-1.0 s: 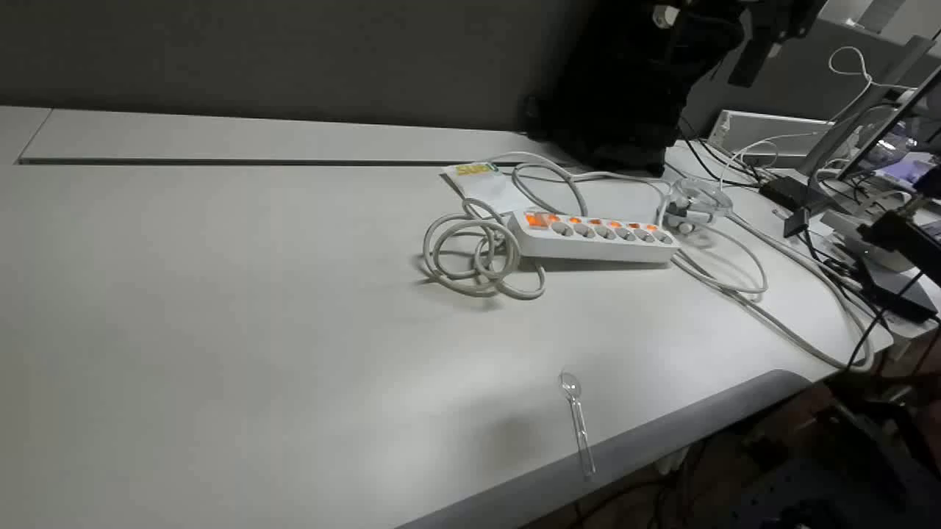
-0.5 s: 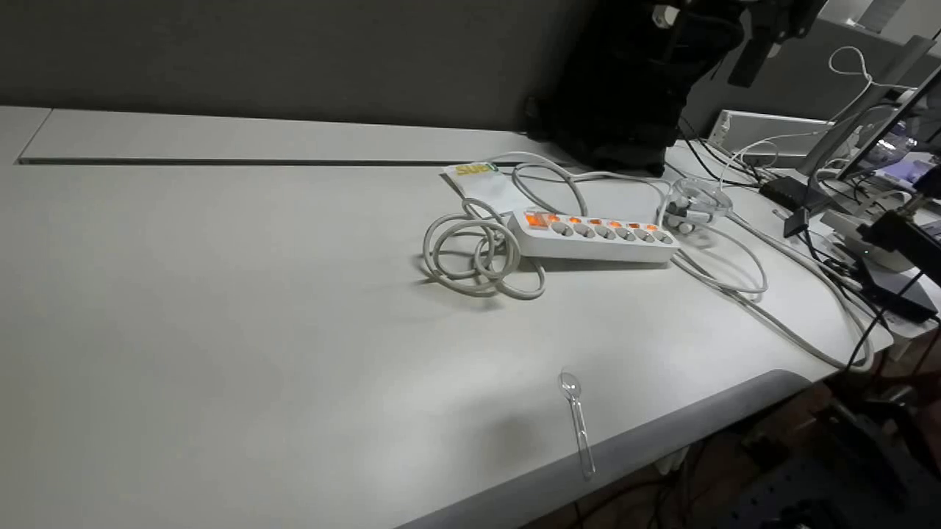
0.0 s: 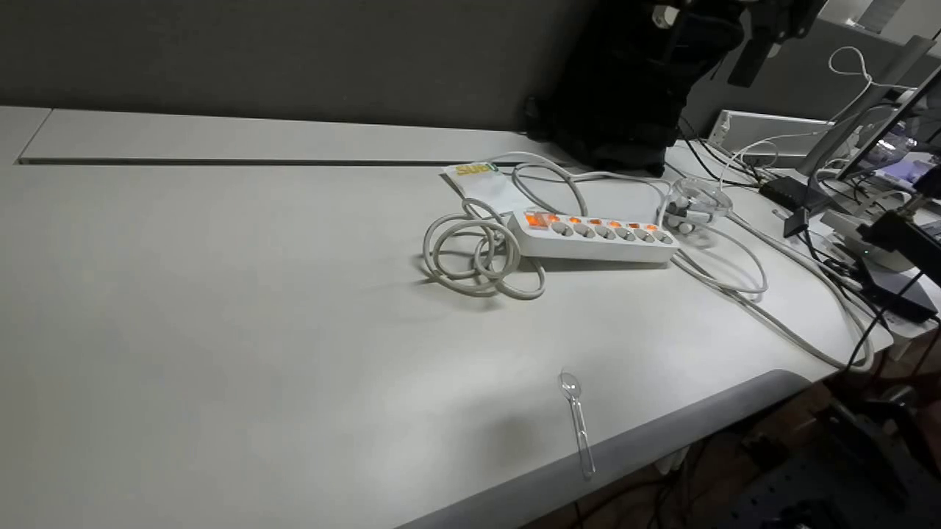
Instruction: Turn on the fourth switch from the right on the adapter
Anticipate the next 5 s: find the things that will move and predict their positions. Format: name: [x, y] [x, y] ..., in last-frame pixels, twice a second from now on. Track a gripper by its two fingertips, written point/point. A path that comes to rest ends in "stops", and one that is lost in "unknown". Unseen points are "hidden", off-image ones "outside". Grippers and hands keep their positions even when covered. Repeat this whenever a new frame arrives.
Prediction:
black robot gripper: [663, 65]/[738, 84] [663, 65]/[738, 84] [636, 73]/[711, 92] [626, 82]/[685, 97] [623, 90]/[661, 100] [621, 99]/[637, 104] [610, 127]/[622, 130] [599, 155]/[607, 158] [595, 183]/[601, 184] [610, 205]/[616, 208] [608, 211]/[614, 213]

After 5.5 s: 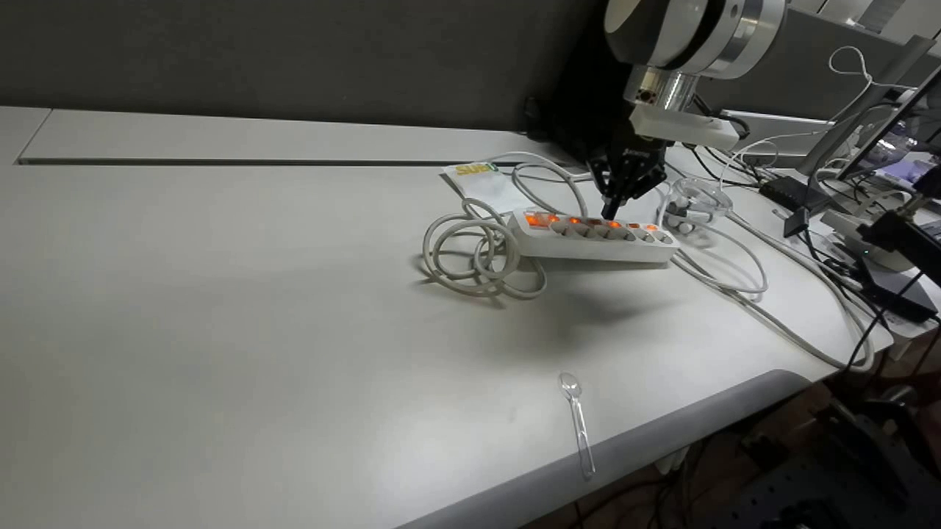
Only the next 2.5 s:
white power strip with orange switches: [593, 237] [593, 237] [593, 237] [597, 241] [605, 249] [613, 257]
black robot gripper: [606, 217]/[612, 219] [596, 220]/[602, 221] [593, 220]/[598, 222] [598, 224]/[604, 226] [608, 231]/[614, 233] [617, 238]/[624, 241]

